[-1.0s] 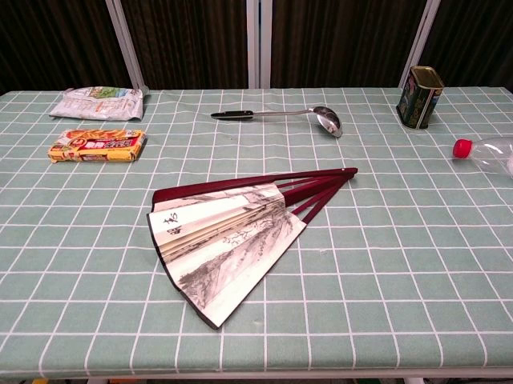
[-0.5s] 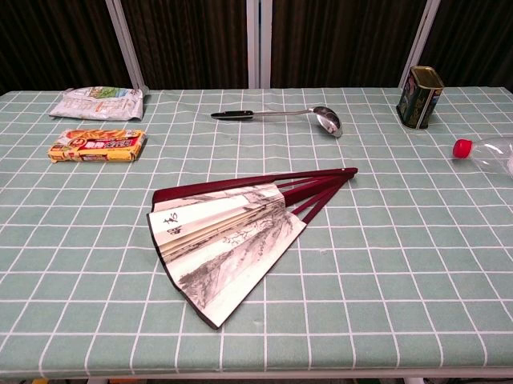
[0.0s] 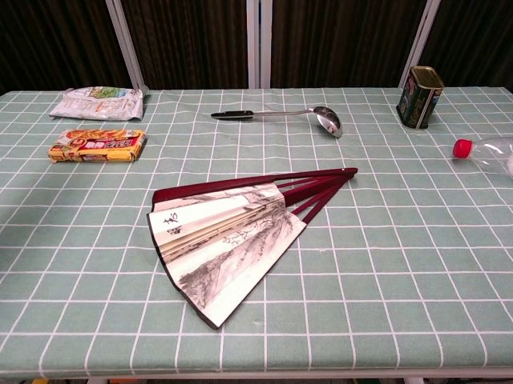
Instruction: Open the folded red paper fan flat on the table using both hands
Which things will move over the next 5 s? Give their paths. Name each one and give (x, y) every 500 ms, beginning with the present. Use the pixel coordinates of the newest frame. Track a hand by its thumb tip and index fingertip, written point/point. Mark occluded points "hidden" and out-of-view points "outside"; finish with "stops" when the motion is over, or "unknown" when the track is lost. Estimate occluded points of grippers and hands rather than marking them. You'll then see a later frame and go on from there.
red paper folding fan: (234, 233) (234, 233) (234, 233) (234, 233) (235, 233) (229, 236) (206, 225) (175, 174) (159, 107) (160, 78) (170, 76)
left robot hand: outside (170, 136)/(200, 102) (213, 177)/(238, 147) (229, 197)/(251, 169) (240, 201)/(259, 175) (240, 199)/(252, 178) (228, 176)/(232, 160) (213, 150)/(216, 132) outside outside outside
right robot hand: outside outside outside outside outside outside outside outside (412, 150)/(367, 110) (366, 128)/(332, 95) (303, 107)/(294, 79)

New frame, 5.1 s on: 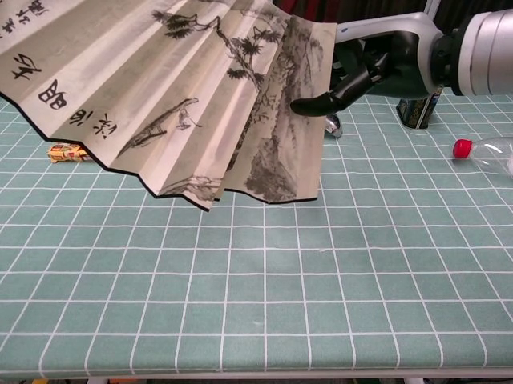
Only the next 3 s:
red paper folding fan: (172, 76) (180, 64) (216, 60) (223, 80) (229, 98) (230, 124) (231, 166)
left robot hand: outside outside (128, 30)/(130, 2) (137, 85)/(141, 56) (129, 117)/(136, 94) (109, 157)/(151, 105) (96, 191)/(169, 108)
right robot hand: (292, 106)/(289, 77) (318, 54)/(317, 38) (371, 16)/(370, 3) (380, 30)/(374, 12) (382, 46)/(374, 29) (389, 71)/(374, 45) (399, 124)/(383, 55)

